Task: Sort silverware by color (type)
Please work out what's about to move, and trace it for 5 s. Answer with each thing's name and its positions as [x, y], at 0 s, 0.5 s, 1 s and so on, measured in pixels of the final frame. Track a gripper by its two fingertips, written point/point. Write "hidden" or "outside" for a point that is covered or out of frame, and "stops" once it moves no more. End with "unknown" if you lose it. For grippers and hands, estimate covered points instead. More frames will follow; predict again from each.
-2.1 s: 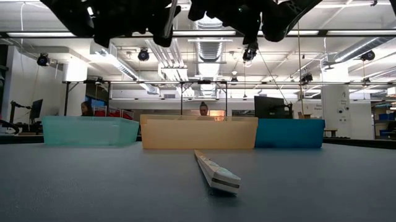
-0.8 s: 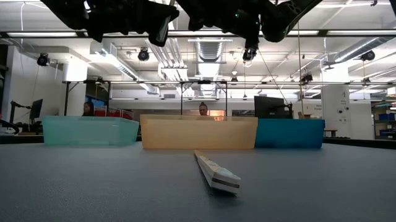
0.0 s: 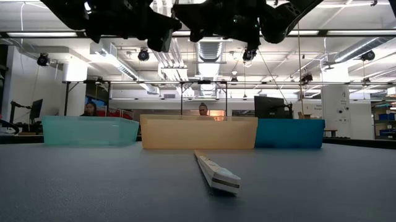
slim grey table knife: [171, 26] [168, 32] [168, 41] [171, 50] [173, 56] [176, 62] [178, 68] [192, 85] [193, 102] [194, 107] [198, 108]
robot's left gripper: [179, 24]/[178, 23] [170, 49]/[170, 49] [153, 62]/[153, 62] [158, 65]/[158, 66] [165, 65]/[165, 66] [168, 66]/[168, 67] [162, 80]/[162, 81] [172, 95]/[172, 96] [172, 109]/[172, 110] [172, 114]/[172, 115] [178, 115]/[177, 115]
robot's right gripper: [174, 5]/[173, 7] [176, 38]/[177, 42] [208, 45]/[210, 45] [212, 33]/[213, 31] [213, 29]/[213, 28] [215, 32]/[215, 31] [216, 29]/[217, 27] [226, 25]/[227, 24] [233, 24]/[233, 25] stops

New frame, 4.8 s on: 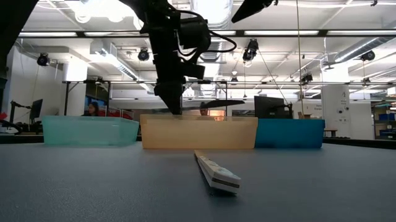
robot's left gripper: [177, 114]/[177, 115] [178, 116]/[178, 116] [174, 128]/[174, 128] [173, 133]/[173, 133] [175, 132]/[175, 133] [173, 135]/[173, 136] [173, 138]/[173, 138] [174, 140]/[173, 140] [174, 140]/[174, 140] [174, 139]/[174, 140] [175, 125]/[175, 126]
robot's right gripper: [233, 21]/[233, 22] [239, 28]/[240, 29] [242, 30]/[243, 31] [242, 29]/[242, 31] [242, 32]/[243, 34] stops

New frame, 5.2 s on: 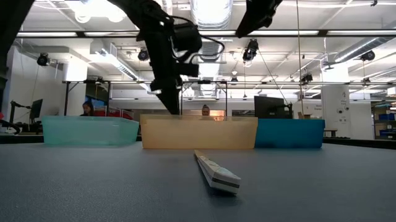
robot's left gripper: [176, 115]/[175, 116] [170, 82]/[169, 84] [156, 65]/[155, 67] [157, 55]/[157, 55] [145, 73]/[147, 72] [140, 79]/[141, 77] [142, 68]/[141, 65] [141, 63]/[140, 61] stops
robot's right gripper: [238, 35]/[239, 37] [216, 52]/[218, 54] [199, 70]/[199, 70] [186, 67]/[187, 68] [183, 46]/[184, 48] [183, 60]/[185, 62] [200, 105]/[203, 107] [198, 143]/[201, 144] [202, 140]/[208, 141] [182, 138]/[211, 144] [185, 142]/[213, 147]

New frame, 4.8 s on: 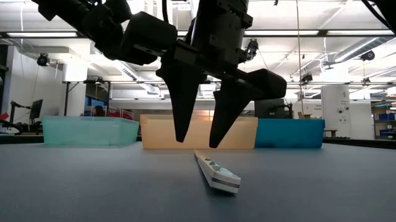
knife with white and teal patterned handle: [216, 173] [216, 173] [218, 173] [236, 169] [232, 135] [161, 72] [134, 39] [125, 20] [130, 17] [135, 14] [139, 12]
robot's left gripper: [142, 63]/[141, 60] [142, 63]/[141, 61] [142, 62]/[141, 60] [143, 62]/[141, 60] [141, 40]/[139, 36] outside outside outside outside outside [151, 2]/outside
robot's right gripper: [183, 140]/[212, 146] [186, 161]/[215, 164] [196, 165]/[211, 167] [199, 166]/[200, 166] [189, 130]/[190, 131] [151, 72]/[151, 73] outside outside outside outside outside

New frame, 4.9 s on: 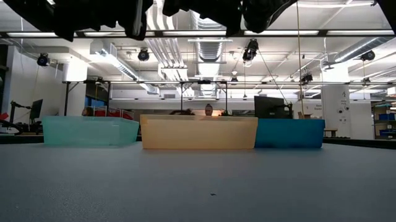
knife with white and teal patterned handle: [139, 11] [138, 15] [138, 19] [139, 26] [141, 38] [144, 49] [153, 51] [161, 52] [164, 50] [173, 67] hidden
robot's left gripper: outside [150, 2]/[149, 2] [149, 12]/[149, 12] [148, 18]/[148, 18] [138, 56]/[137, 55] [140, 69]/[139, 68] [156, 66]/[156, 66] [165, 65]/[165, 65] [169, 61]/[169, 60] stops
robot's right gripper: outside outside outside [143, 6]/[142, 12] [176, 50]/[178, 55] [189, 27]/[192, 35] [179, 7]/[182, 17] [174, 8]/[176, 18] [176, 16]/[176, 16] [176, 17]/[176, 17] [180, 25]/[180, 26]

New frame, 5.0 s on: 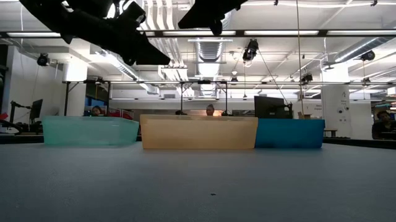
robot's left gripper: [168, 62]/[168, 61] [166, 65]/[167, 64] [168, 64]/[168, 64] [177, 80]/[177, 80] [188, 102]/[188, 102] [191, 106]/[191, 106] [191, 123]/[191, 123] [200, 125]/[200, 125] [200, 139]/[200, 139] stops
robot's right gripper: [180, 25]/[180, 26] [188, 38]/[188, 38] [202, 55]/[202, 55] [213, 75]/[213, 75] [216, 79]/[216, 79] [221, 66]/[221, 66] [226, 73]/[226, 73] [226, 77]/[226, 77] stops

